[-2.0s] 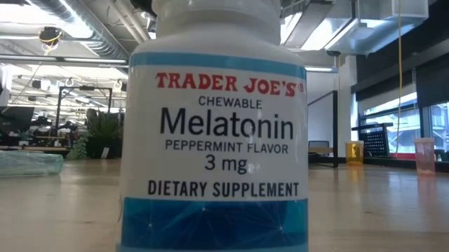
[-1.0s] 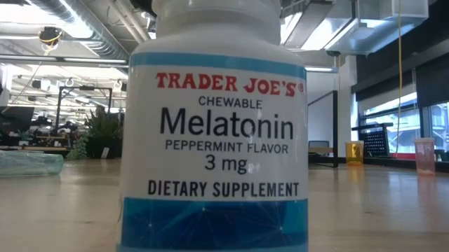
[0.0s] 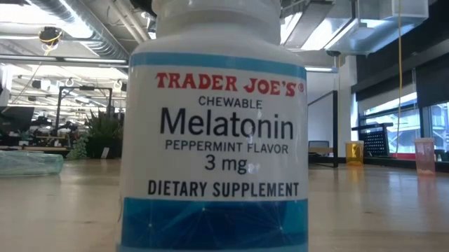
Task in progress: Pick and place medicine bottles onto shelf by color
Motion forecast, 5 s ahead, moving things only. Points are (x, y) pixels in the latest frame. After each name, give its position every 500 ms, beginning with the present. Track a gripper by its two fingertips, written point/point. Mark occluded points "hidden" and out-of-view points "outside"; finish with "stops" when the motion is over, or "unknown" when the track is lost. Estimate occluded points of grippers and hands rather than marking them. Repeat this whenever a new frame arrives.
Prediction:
robot's left gripper: (171, 22)/(168, 11) (171, 22)/(168, 11) (171, 22)/(168, 11) (171, 22)/(168, 11) (171, 22)/(168, 11) (171, 22)/(168, 11) (178, 18)/(178, 4) (178, 13)/(179, 1) (178, 17)/(181, 7) (175, 31)/(179, 24) (176, 32)/(179, 25)
robot's right gripper: outside outside outside outside outside outside outside (329, 31)/(317, 40) (294, 77)/(290, 80) (292, 108)/(290, 109) (295, 114)/(292, 115)

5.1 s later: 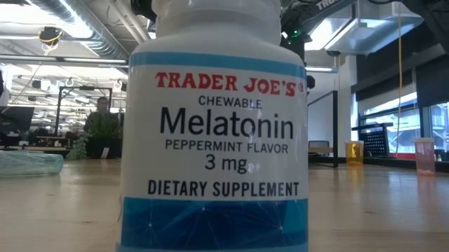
robot's left gripper: (176, 32)/(179, 25) (176, 32)/(180, 25) (176, 32)/(180, 25) (176, 32)/(180, 25) (176, 32)/(180, 25) (175, 33)/(179, 25) (170, 36)/(174, 30) (170, 36)/(174, 30) (170, 36)/(174, 30) (169, 37)/(173, 30) (140, 53)/(145, 48)
robot's right gripper: (295, 114)/(292, 115) (297, 120)/(294, 120) (294, 120)/(291, 120) (293, 120)/(290, 119) (293, 118)/(290, 117) (285, 100)/(284, 101) (288, 94)/(284, 99) (295, 116)/(291, 118) (297, 120)/(294, 118) (300, 112)/(296, 111) (296, 59)/(291, 63)

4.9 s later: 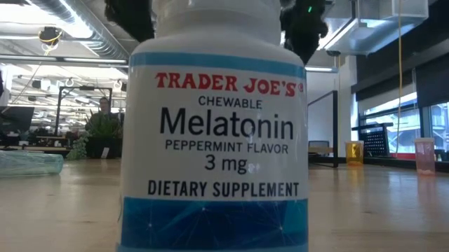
robot's left gripper: (148, 47)/(153, 42) (97, 64)/(103, 55) (45, 76)/(51, 67) (29, 115)/(32, 107) outside (4, 156)/outside (1, 168)/outside (1, 169)/outside (1, 169)/outside (2, 178)/outside outside
robot's right gripper: (294, 71)/(291, 73) (308, 14)/(296, 24) outside outside stops

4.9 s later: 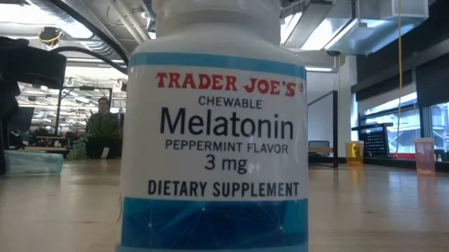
translucent green pill bottle: (26, 163) (24, 123) (18, 86) (8, 84) (3, 121) (3, 141) (3, 144) (0, 140) stops
robot's left gripper: (1, 180)/outside (4, 144)/outside outside outside outside outside outside outside outside outside outside
robot's right gripper: outside outside outside outside outside outside outside outside outside outside/(276, 0) outside

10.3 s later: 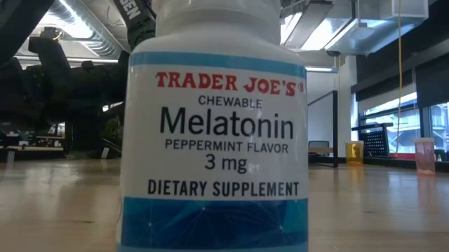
translucent green pill bottle: hidden hidden hidden (0, 140) (0, 139) (7, 137) (19, 135) (31, 133) (42, 142) (47, 140) (68, 124)
robot's left gripper: outside outside outside outside outside outside (3, 119)/outside (5, 122)/outside (8, 129)/(2, 124) (16, 133)/(11, 130) (41, 123)/(35, 121)

